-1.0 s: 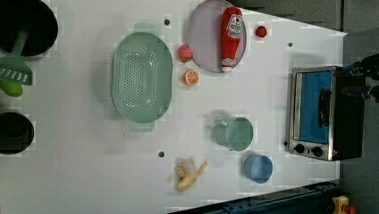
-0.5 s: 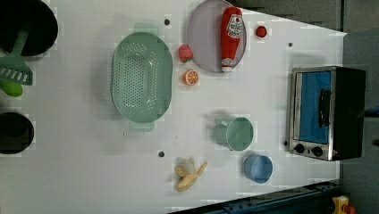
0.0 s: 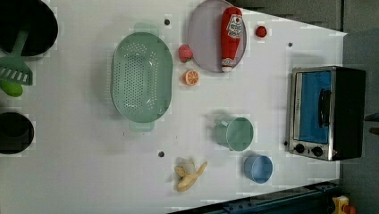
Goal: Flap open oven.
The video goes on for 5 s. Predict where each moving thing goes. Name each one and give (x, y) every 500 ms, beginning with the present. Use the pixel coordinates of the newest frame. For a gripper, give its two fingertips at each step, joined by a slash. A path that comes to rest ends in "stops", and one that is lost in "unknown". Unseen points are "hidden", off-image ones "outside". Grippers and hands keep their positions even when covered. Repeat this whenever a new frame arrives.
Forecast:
blue oven door with black handle: (315, 108) (315, 108) (315, 108) (315, 108) (315, 108) (315, 108) (314, 108) (307, 107) (287, 106) (283, 106) (282, 106)
robot gripper: (364, 119)/(370, 130) (347, 128)/(350, 133) (342, 127)/(344, 130) (338, 119)/(339, 122) (331, 115)/(332, 118) (325, 110)/(326, 114) (322, 108)/(322, 112) (304, 105)/(305, 109) (272, 106)/(272, 110) (268, 103)/(268, 107) (269, 93)/(269, 97)

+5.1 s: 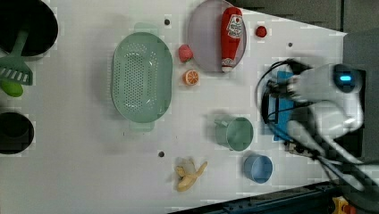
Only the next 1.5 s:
robot gripper: (269, 89)/(270, 93) (305, 79)/(306, 83) (336, 104)/(337, 110) (346, 113)/(349, 119)

